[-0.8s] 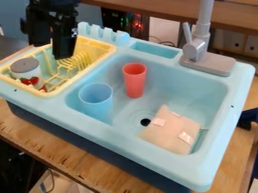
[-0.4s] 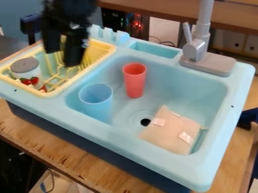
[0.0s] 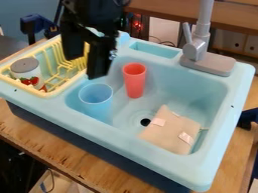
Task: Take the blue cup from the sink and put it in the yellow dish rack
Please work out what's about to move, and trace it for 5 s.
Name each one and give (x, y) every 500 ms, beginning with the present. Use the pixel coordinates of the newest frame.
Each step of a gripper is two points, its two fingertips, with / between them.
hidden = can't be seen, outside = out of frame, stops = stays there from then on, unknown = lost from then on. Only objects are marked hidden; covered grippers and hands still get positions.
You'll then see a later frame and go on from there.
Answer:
blue plastic cup: (98, 106) (98, 106) (96, 104) (93, 100) (89, 96) (86, 86) (83, 54) (83, 30) (86, 43) (88, 50) (87, 53)
black robot gripper: (74, 59)/(96, 78) (88, 76)/(112, 95) (96, 88)/(119, 104) (94, 89)/(111, 100) (93, 90)/(103, 97) (91, 84)/(96, 88) (88, 51)/(92, 54) (87, 26)/(91, 28) (90, 39)/(94, 42) (92, 46)/(96, 49) (84, 46)/(95, 55)

